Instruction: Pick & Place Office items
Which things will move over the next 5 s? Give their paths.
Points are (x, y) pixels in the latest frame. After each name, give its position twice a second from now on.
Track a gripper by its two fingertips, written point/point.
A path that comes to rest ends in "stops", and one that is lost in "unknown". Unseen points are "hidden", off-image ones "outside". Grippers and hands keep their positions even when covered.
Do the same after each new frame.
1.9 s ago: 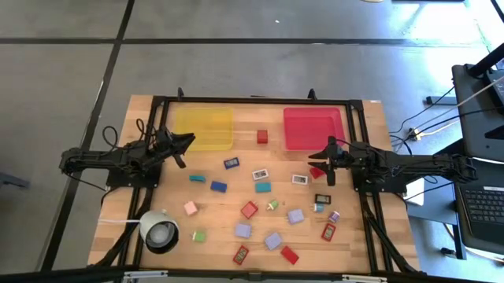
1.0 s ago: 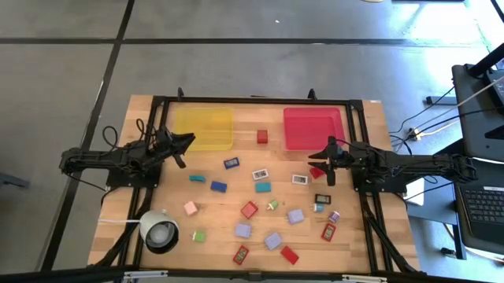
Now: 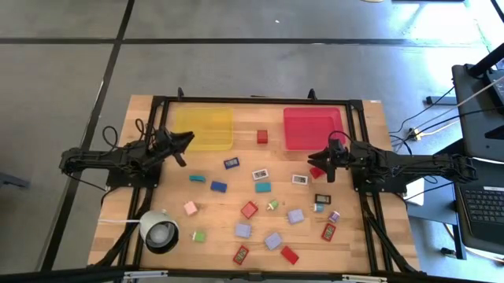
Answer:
robot's left gripper: (193, 133)/(194, 135) (190, 128)/(192, 130) (190, 128)/(194, 134) (187, 125)/(193, 131) stops
robot's right gripper: (307, 161)/(308, 157) (308, 153)/(309, 149) (309, 146)/(311, 138) (311, 151)/(316, 138) (306, 169)/(307, 156) (320, 171)/(319, 157) (320, 175)/(319, 162) (318, 181)/(315, 166) (316, 176)/(314, 166) (316, 171)/(316, 160) (303, 141)/(305, 130)

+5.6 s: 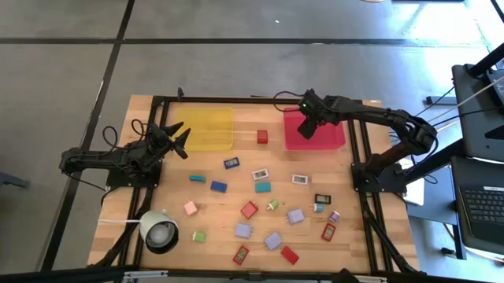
robot's right gripper: (308, 123)/(315, 115) (313, 128)/(321, 122) (310, 126)/(321, 118) (294, 112)/(305, 104) (263, 126)/(269, 112) (255, 124)/(269, 117) (252, 131)/(267, 127) (258, 137)/(272, 131) (258, 141)/(268, 134) (258, 140)/(265, 132) (275, 121)/(282, 112)

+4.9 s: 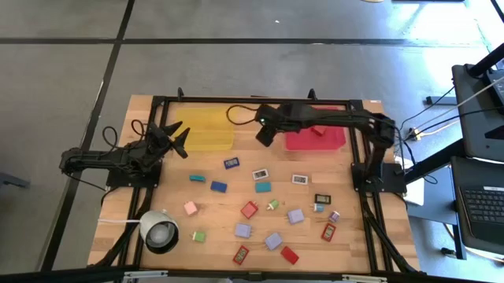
red square block: hidden (287, 120) (296, 124) (304, 134) stops
robot's left gripper: (183, 122)/(190, 128) (183, 123)/(189, 127) (183, 123)/(189, 127) (183, 123)/(189, 127) (183, 123)/(189, 127) (184, 122)/(190, 127) (195, 131)/(201, 142) (204, 159)/(206, 170) (202, 173)/(202, 185) (199, 177)/(198, 187) (199, 185)/(198, 187)
robot's right gripper: (268, 125)/(276, 117) (296, 124)/(304, 116) (300, 127)/(309, 120) (298, 131)/(307, 125) (296, 131)/(305, 125) (294, 131)/(306, 122) (298, 119)/(310, 111) stops

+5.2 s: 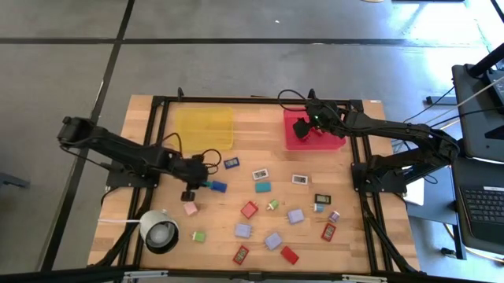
teal eraser: (204, 183) (221, 130) (218, 131) (215, 131) (212, 131) hidden hidden (211, 131) stops
robot's left gripper: (209, 183)/(208, 186) (221, 128)/(223, 131) (219, 129)/(220, 131) (213, 132)/(215, 134) (212, 130)/(214, 133) (217, 118)/(222, 125) (230, 152)/(231, 163) (224, 175)/(222, 186) (221, 180)/(219, 190) (221, 180)/(218, 190) (226, 178)/(225, 185)

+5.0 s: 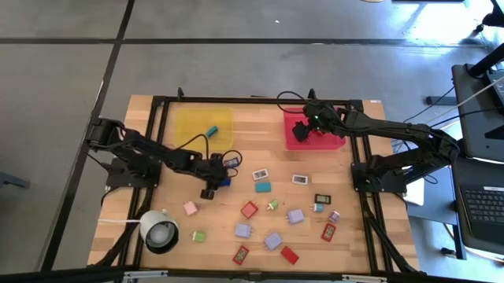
blue eraser: (223, 182) (243, 147) (237, 119) hidden hidden hidden hidden hidden (199, 127) hidden (199, 127)
robot's left gripper: (226, 178)/(225, 185) (242, 143)/(244, 151) (231, 113)/(236, 119) (213, 110)/(219, 114) (201, 122)/(207, 126) (197, 123)/(203, 127) (196, 122)/(203, 126) (195, 121)/(203, 126) (208, 123)/(215, 128) (225, 140)/(228, 149) (226, 156)/(229, 166)

